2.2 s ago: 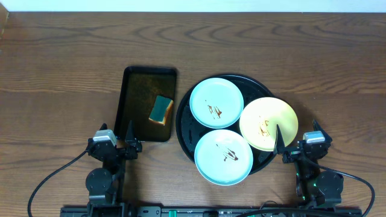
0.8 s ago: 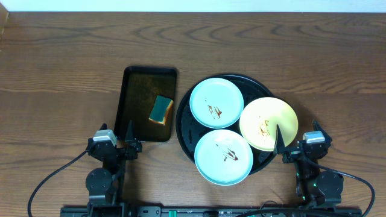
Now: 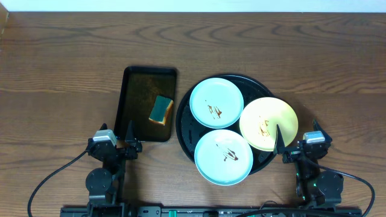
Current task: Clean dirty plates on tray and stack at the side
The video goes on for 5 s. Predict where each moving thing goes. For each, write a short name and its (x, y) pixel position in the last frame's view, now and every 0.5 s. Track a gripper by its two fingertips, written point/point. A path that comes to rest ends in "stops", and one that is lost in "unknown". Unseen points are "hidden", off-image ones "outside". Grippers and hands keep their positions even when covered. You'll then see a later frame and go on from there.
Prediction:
robot's left gripper: (106, 126)/(130, 122) (109, 133)/(132, 128) (108, 122)/(133, 117) (112, 111)/(136, 106) (140, 100)/(162, 104) (147, 106)/(167, 110) (150, 107)/(166, 111) (153, 106)/(167, 110) (154, 107)/(164, 110) (157, 108)/(158, 108) (154, 105)/(155, 105)
robot's right gripper: (278, 125)/(311, 121) (281, 128)/(314, 128) (283, 121)/(317, 122) (270, 118)/(301, 112) (268, 117)/(298, 110) (268, 117)/(298, 110) (268, 117)/(298, 110) (268, 117)/(298, 110) (268, 117)/(298, 110) (279, 115)/(311, 112) (292, 117)/(310, 120)

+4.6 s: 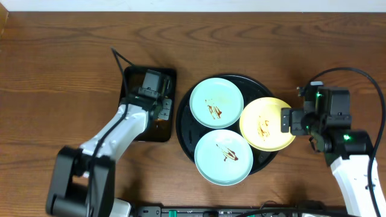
green and orange sponge: (160, 109) (160, 109) (160, 109) (160, 109) (159, 108) (159, 108) (159, 108) (180, 100) (217, 103) (257, 124) (267, 132)
robot's left gripper: (156, 104)/(157, 105) (154, 106)/(155, 106) (154, 106)/(155, 106) (155, 106)/(156, 106) (154, 103)/(155, 104) (154, 106)/(155, 106) (154, 105)/(155, 106) (167, 93)/(168, 93) (220, 90)/(221, 90) (259, 125)/(260, 125) (267, 131)/(268, 132)
robot's right gripper: (284, 113)/(315, 113) (287, 119)/(302, 120) (285, 122)/(291, 123) (288, 124)/(288, 124) (288, 124)/(288, 124) (283, 125)/(292, 127) (288, 126)/(288, 126) stops

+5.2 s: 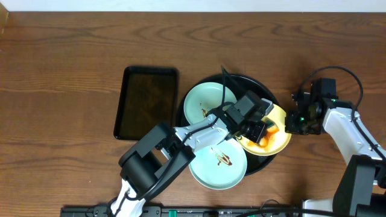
green and orange sponge: (267, 133) (262, 121) (259, 114) (261, 121) (263, 129) (239, 112) (192, 102) (167, 101) (164, 101) stops
yellow plate: (262, 128) (262, 127) (262, 126) (262, 127) (262, 128) (262, 128) (260, 128) (261, 118) (264, 103) (267, 88) (284, 87)
robot's left gripper: (264, 130)/(265, 131) (246, 109)/(247, 109) (258, 110)/(259, 110) (249, 107)/(250, 108) (262, 125)/(263, 125) (239, 111)/(240, 112) (182, 98)/(183, 98) (158, 95)/(159, 95) stops
robot's right gripper: (288, 127)/(288, 127) (288, 127)/(288, 127) (288, 127)/(288, 127) (287, 128)/(287, 128) (288, 128)/(288, 128) (283, 125)/(291, 126) (283, 128)/(283, 128) (292, 121)/(292, 121) (304, 102)/(304, 102) (291, 92)/(291, 92) (298, 90)/(298, 90)

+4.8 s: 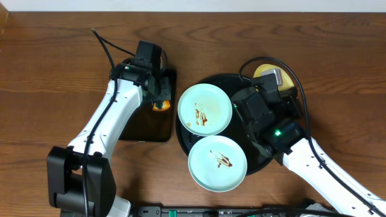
green and orange sponge: (161, 101) (161, 101) (161, 101) (161, 101) (162, 101) (179, 101) (201, 109) (211, 115) (204, 112) (196, 110) (175, 105)
yellow plate: (274, 84) (298, 93) (335, 101) (329, 109) (326, 111) stops
light blue plate: (205, 110) (205, 110) (205, 110) (205, 110) (205, 110) (205, 110) (208, 113) (211, 115) (212, 114) (214, 112) (231, 103)
light blue plate: (217, 163) (217, 163) (217, 163) (217, 163) (217, 163) (217, 163) (227, 171) (233, 177) (229, 177) (225, 177) (224, 177)
robot's left gripper: (158, 95)/(159, 95) (158, 95)/(159, 95) (158, 95)/(159, 95) (158, 95)/(159, 95) (158, 95)/(160, 95) (177, 95)/(178, 95) (199, 100)/(200, 100) (218, 119)/(219, 119) (211, 117)/(212, 117) (192, 106)/(193, 106) (163, 94)/(164, 94)
robot's right gripper: (294, 89)/(294, 89) (323, 95)/(323, 95) (366, 115)/(366, 115) (346, 102)/(359, 113) (269, 88)/(284, 89) (231, 105)/(243, 104) (232, 112)/(232, 112) (234, 111)/(234, 111) (236, 112)/(236, 112) (240, 113)/(240, 113) (248, 110)/(248, 110)

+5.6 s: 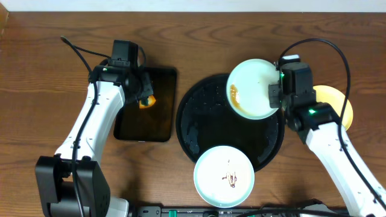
light blue plate: (255, 89) (259, 86) (265, 84) (299, 83) (334, 102) (326, 110) stops
light blue plate: (224, 177) (224, 177) (224, 177) (224, 177) (224, 177) (224, 177) (224, 177) (220, 177) (217, 177) (217, 177) (215, 157)
robot's right gripper: (284, 83)/(284, 83) (283, 77)/(283, 77) (290, 74)/(290, 74) (332, 82)/(332, 82) (365, 109)/(365, 109) (309, 97)/(323, 103) (247, 138)/(259, 136) (242, 155)/(253, 152) (240, 143)/(250, 140) (237, 158)/(246, 155) (240, 148)/(240, 148)

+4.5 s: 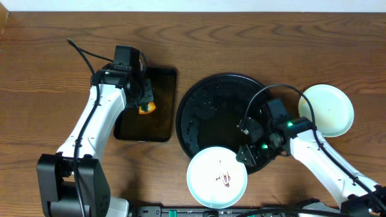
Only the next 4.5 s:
green and orange sponge: (146, 104) (146, 104) (146, 105) (146, 105) (146, 105) (146, 105) (150, 109) (151, 113) (150, 115) (158, 114)
light blue plate: (217, 177) (215, 157) (222, 128) (221, 129) (220, 129) (219, 129) (219, 131) (219, 129) (221, 125) (221, 125)
robot's left gripper: (142, 98)/(143, 98) (142, 98)/(143, 98) (142, 99)/(143, 99) (142, 99)/(143, 99) (142, 99)/(143, 99) (142, 99)/(143, 99) (148, 105)/(149, 104) (147, 111)/(148, 110) (146, 110)/(147, 110) (154, 111)/(155, 111)
robot's right gripper: (237, 158)/(246, 155) (240, 148)/(240, 148) (250, 127)/(250, 127) (253, 126)/(258, 127) (249, 124)/(258, 126) (243, 128)/(251, 128) (244, 130)/(244, 130) (246, 126)/(246, 126) stops

